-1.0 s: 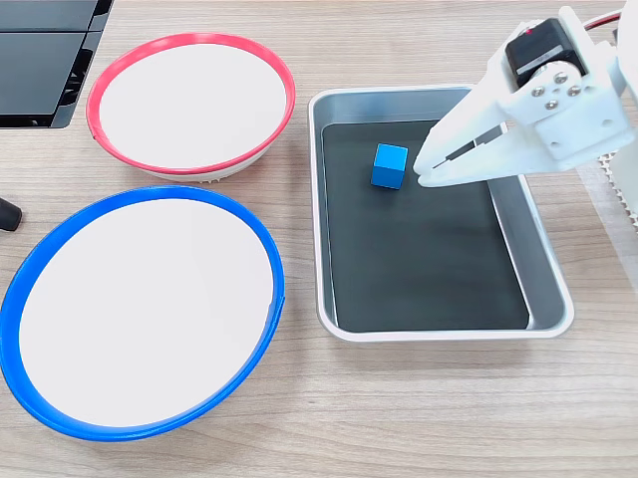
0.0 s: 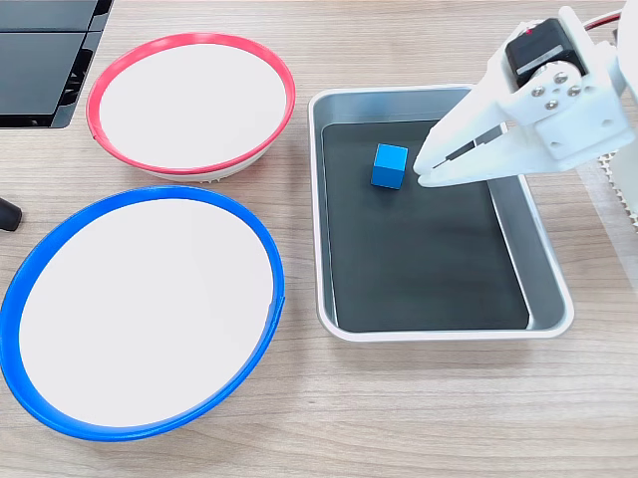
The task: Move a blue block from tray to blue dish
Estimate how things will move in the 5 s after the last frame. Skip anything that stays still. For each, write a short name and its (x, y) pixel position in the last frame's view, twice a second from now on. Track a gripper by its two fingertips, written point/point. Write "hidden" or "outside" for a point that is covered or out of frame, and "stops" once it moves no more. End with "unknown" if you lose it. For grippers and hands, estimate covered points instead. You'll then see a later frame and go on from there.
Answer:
blue block: (389, 166) (389, 166) (389, 166) (389, 166) (389, 166) (389, 166) (388, 159) (263, 220) (141, 285) (152, 295) (155, 297)
white robot gripper: (417, 170)/(421, 182) (403, 150)/(406, 156) (389, 89)/(393, 94) (427, 68)/(434, 72) (385, 169)/(382, 145) (410, 192)/(398, 154) (405, 181)/(396, 151) (269, 252)/(276, 214) (138, 318)/(161, 272) (163, 277)/(186, 245) (316, 170)/(323, 175)

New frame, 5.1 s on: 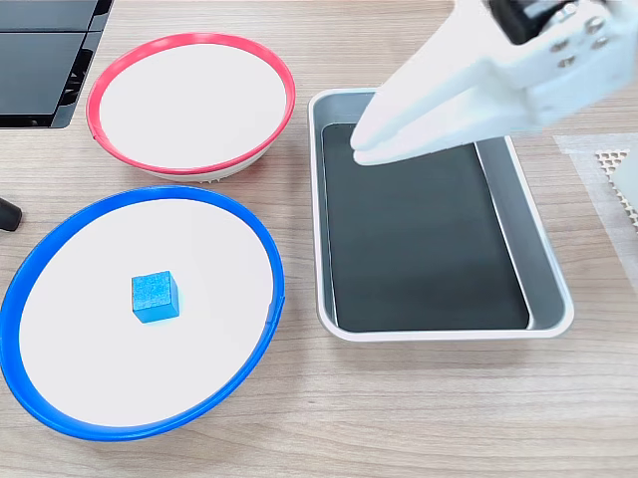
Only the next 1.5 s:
white robot gripper: (353, 145)/(356, 159) (393, 161)/(397, 174) (412, 170)/(416, 183) (416, 175)/(421, 187)

